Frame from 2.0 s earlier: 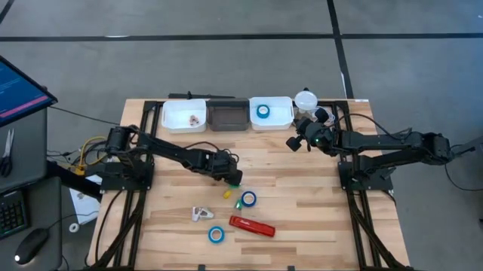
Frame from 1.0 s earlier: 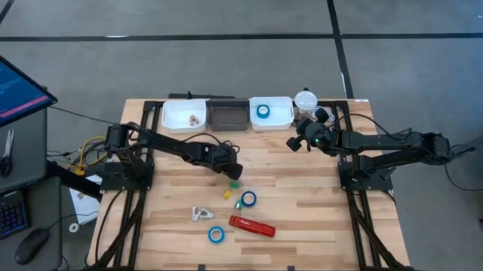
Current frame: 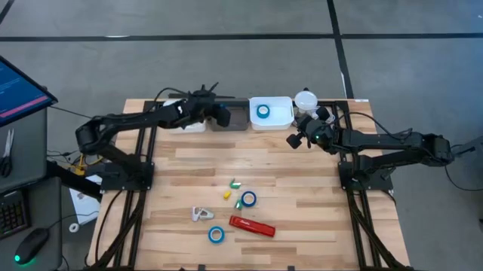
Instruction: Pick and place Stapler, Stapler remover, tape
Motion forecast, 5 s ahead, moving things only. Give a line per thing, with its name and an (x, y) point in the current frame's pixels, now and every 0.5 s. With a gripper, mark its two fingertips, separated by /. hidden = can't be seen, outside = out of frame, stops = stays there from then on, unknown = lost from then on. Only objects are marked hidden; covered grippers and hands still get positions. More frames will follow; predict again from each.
robot's left gripper: (223, 107)/(225, 108) (229, 110)/(231, 111) (228, 113)/(230, 115) (227, 112)/(231, 115) (236, 117)/(236, 118) (239, 153)/(239, 154) (239, 170)/(239, 177) (238, 181)/(238, 189) (237, 185)/(236, 192) (234, 185)/(234, 190) (234, 186)/(234, 188)

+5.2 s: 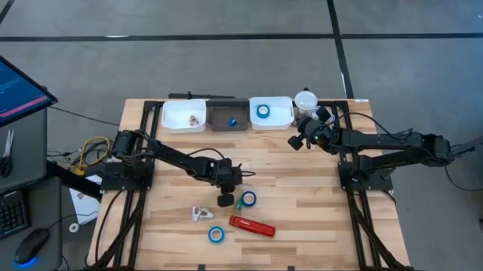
robot's left gripper: (234, 186)/(234, 188) (238, 159)/(238, 162) (229, 114)/(230, 117) (227, 111)/(228, 113) (226, 115)/(227, 117) (225, 114)/(227, 116) (224, 113)/(228, 117) (232, 120)/(232, 121) (221, 151)/(222, 151) (225, 165)/(225, 165) (220, 188)/(220, 188)

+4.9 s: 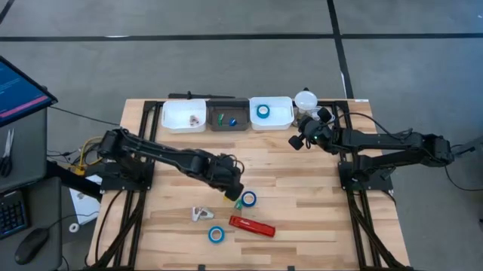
robot's left gripper: (225, 184)/(225, 184) (223, 191)/(223, 191) (221, 192)/(226, 195) (222, 195)/(227, 197) (223, 195)/(228, 197) (226, 193)/(228, 194) (235, 171)/(236, 172) (241, 138)/(242, 140) (230, 115)/(232, 116) (221, 121)/(223, 122) (221, 121)/(224, 123)

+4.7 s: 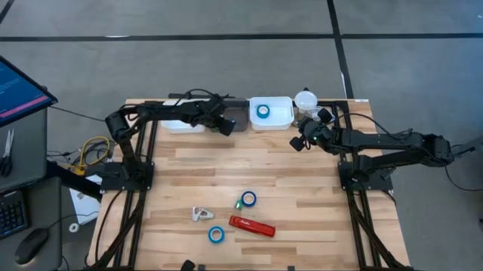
dark blue tape roll: (248, 199) (248, 199) (248, 199) (248, 199) (248, 199) (248, 199) (248, 199) hidden hidden hidden (261, 114)
robot's left gripper: (220, 123)/(222, 124) (225, 118)/(230, 120) (232, 121)/(232, 121) (215, 138)/(215, 138) (203, 150)/(203, 151) (201, 159)/(201, 159) stops
robot's right gripper: (298, 121)/(298, 121) (298, 121)/(298, 121) (296, 120)/(296, 120) (277, 151)/(277, 151) (259, 172)/(259, 172) (250, 192)/(251, 189) (250, 197)/(252, 190) (251, 189)/(251, 187) (250, 152)/(251, 151) (258, 124)/(259, 123) (266, 109)/(266, 108)

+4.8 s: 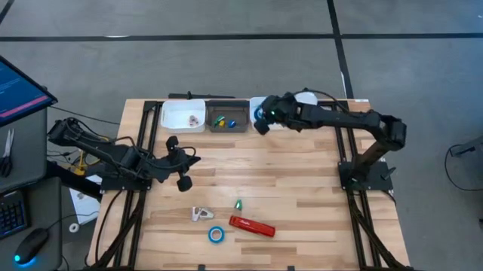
robot's right gripper: (265, 109)/(266, 109) (265, 113)/(266, 112) (261, 112)/(265, 108) (251, 130)/(254, 123) (254, 170)/(254, 165) (259, 194)/(259, 189) (269, 221)/(269, 216) (271, 229)/(272, 224) (267, 228)/(267, 226) (262, 232)/(264, 221) (260, 235)/(262, 224)

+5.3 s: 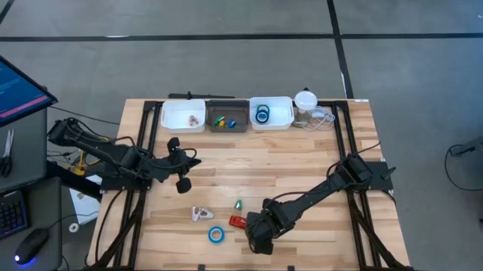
red stapler: (252, 226) (250, 216) (244, 192) (236, 159) (228, 126) (225, 111) stops
robot's right gripper: (259, 232)/(261, 223) (259, 225)/(260, 216) (255, 188)/(258, 179) (238, 138)/(241, 129) (234, 117)/(237, 110) (226, 113)/(228, 106) (233, 116)/(235, 109) (234, 116)/(236, 110) (230, 116)/(233, 105) (234, 123)/(235, 113) (251, 141)/(251, 138)

